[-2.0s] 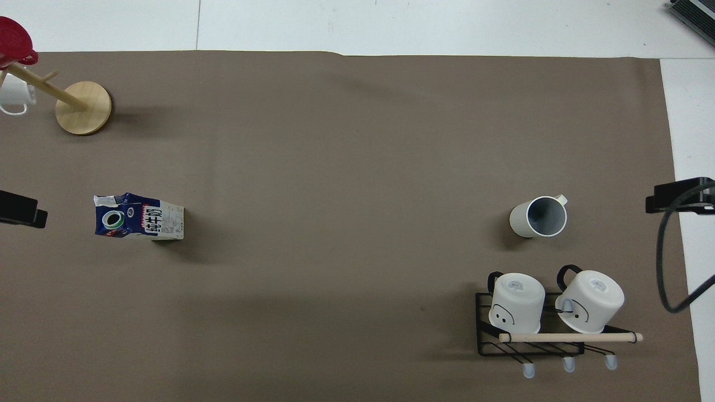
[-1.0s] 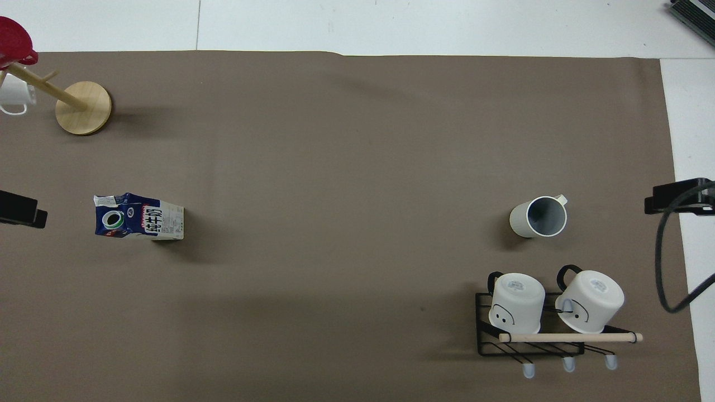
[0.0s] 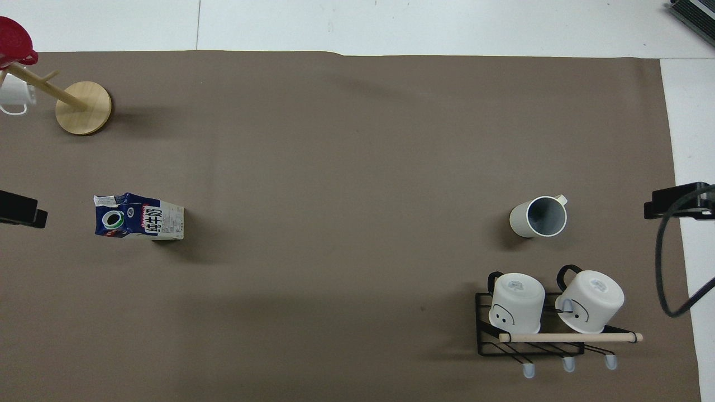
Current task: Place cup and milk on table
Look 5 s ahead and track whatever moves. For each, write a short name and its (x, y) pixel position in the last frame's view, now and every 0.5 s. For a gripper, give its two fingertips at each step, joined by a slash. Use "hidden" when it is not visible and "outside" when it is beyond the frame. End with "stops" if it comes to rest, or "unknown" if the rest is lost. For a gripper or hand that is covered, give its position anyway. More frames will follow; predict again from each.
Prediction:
right gripper: (643, 203)/(643, 218) (643, 204)/(643, 219) (643, 200)/(643, 214) (640, 193)/(640, 208) (639, 192)/(639, 207) (638, 192)/(638, 207) (635, 192)/(635, 206) (631, 185)/(631, 199) stops

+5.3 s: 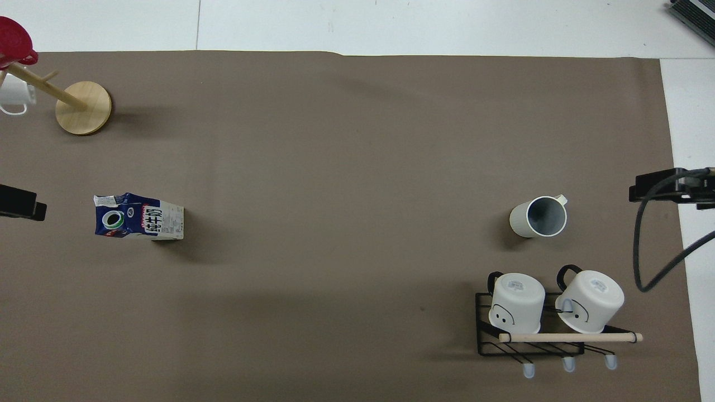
white cup with dark interior: (538, 217) (538, 217) (538, 217) (538, 217) (538, 217) (538, 217) (538, 217) (538, 217) (539, 212) (538, 188) (502, 179)
left gripper: (46, 204)/(44, 220) (44, 199)/(42, 214) (42, 197)/(39, 212) (39, 195)/(37, 210) (38, 193)/(36, 209) (50, 197)/(49, 212) (75, 203)/(73, 217) (101, 206)/(100, 219) (118, 207)/(117, 220) (126, 208)/(125, 220) (133, 207)/(131, 219)
right gripper: (629, 188)/(629, 201) (623, 193)/(623, 207) (600, 200)/(600, 212) (566, 203)/(566, 215) (544, 209)/(544, 220) (530, 208)/(530, 223) (524, 209)/(524, 225) (523, 213)/(523, 224) (525, 211)/(525, 217) (525, 184)/(525, 191) (490, 171)/(487, 177)

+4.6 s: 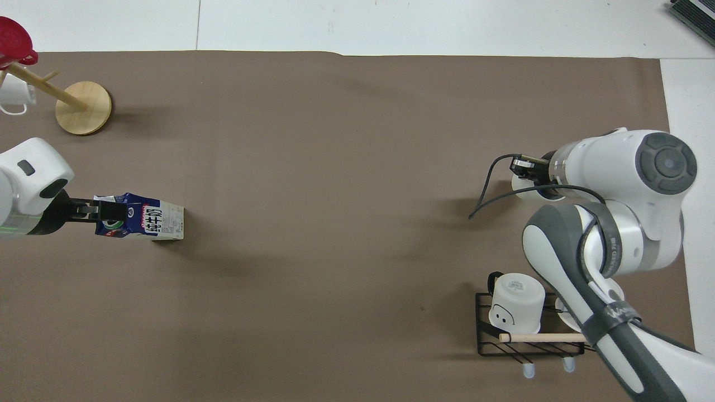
white cup with dark interior: (537, 182) (493, 179) hidden hidden hidden hidden hidden (362, 214) stops
blue and white milk carton: (139, 217) (139, 217) (139, 217) (138, 216) (137, 216) (138, 213) (140, 209) (156, 208) (210, 207) (268, 216) (283, 218)
left gripper: (127, 208)/(126, 220) (134, 207)/(133, 219) (137, 205)/(135, 218) (138, 204)/(137, 217) (137, 203)/(136, 217) (137, 201)/(136, 214) (136, 196)/(135, 209) (153, 193)/(152, 206) (212, 192)/(212, 205) (283, 202)/(282, 214) (304, 201)/(302, 213)
right gripper: (525, 178)/(525, 184) (480, 169)/(477, 176) (417, 184)/(414, 190) (364, 196)/(361, 202) (352, 201)/(349, 207) (348, 202)/(342, 211) (351, 198)/(342, 212) (347, 186)/(338, 200) (385, 161)/(379, 174) (487, 150)/(486, 164) (566, 155)/(566, 170)

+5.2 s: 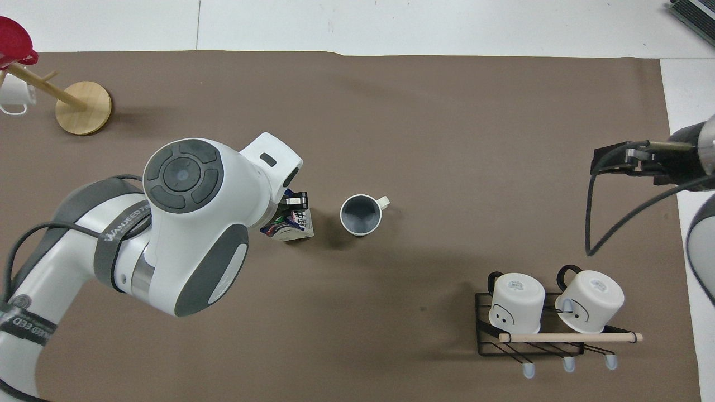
left gripper: (306, 199)/(305, 211) (307, 199)/(306, 211) (306, 199)/(305, 211) (306, 200)/(305, 212) (312, 197)/(311, 210) (298, 197)/(298, 211) (216, 188)/(215, 205) (149, 191)/(147, 211) (107, 194)/(106, 214) (94, 194)/(93, 214) (91, 195)/(90, 216)
right gripper: (592, 159)/(592, 173) (634, 175)/(634, 189) (678, 191)/(678, 207) (674, 191)/(674, 207) (663, 192)/(663, 207) (657, 197)/(657, 213) (659, 204)/(659, 219) (662, 198)/(662, 212) stops

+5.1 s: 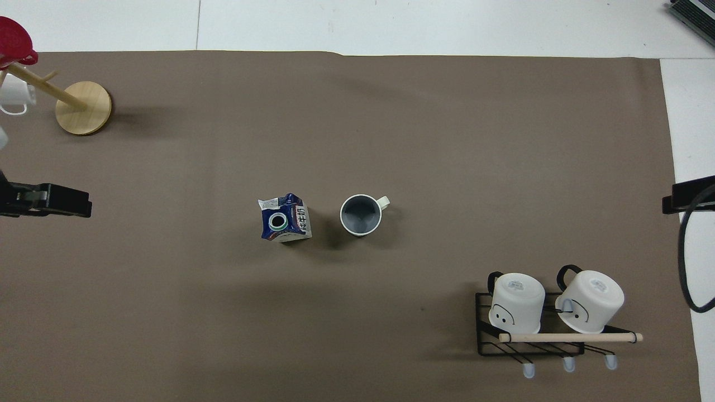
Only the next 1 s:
left gripper: (91, 195)/(89, 217) (89, 195)/(88, 217) (65, 195)/(65, 216)

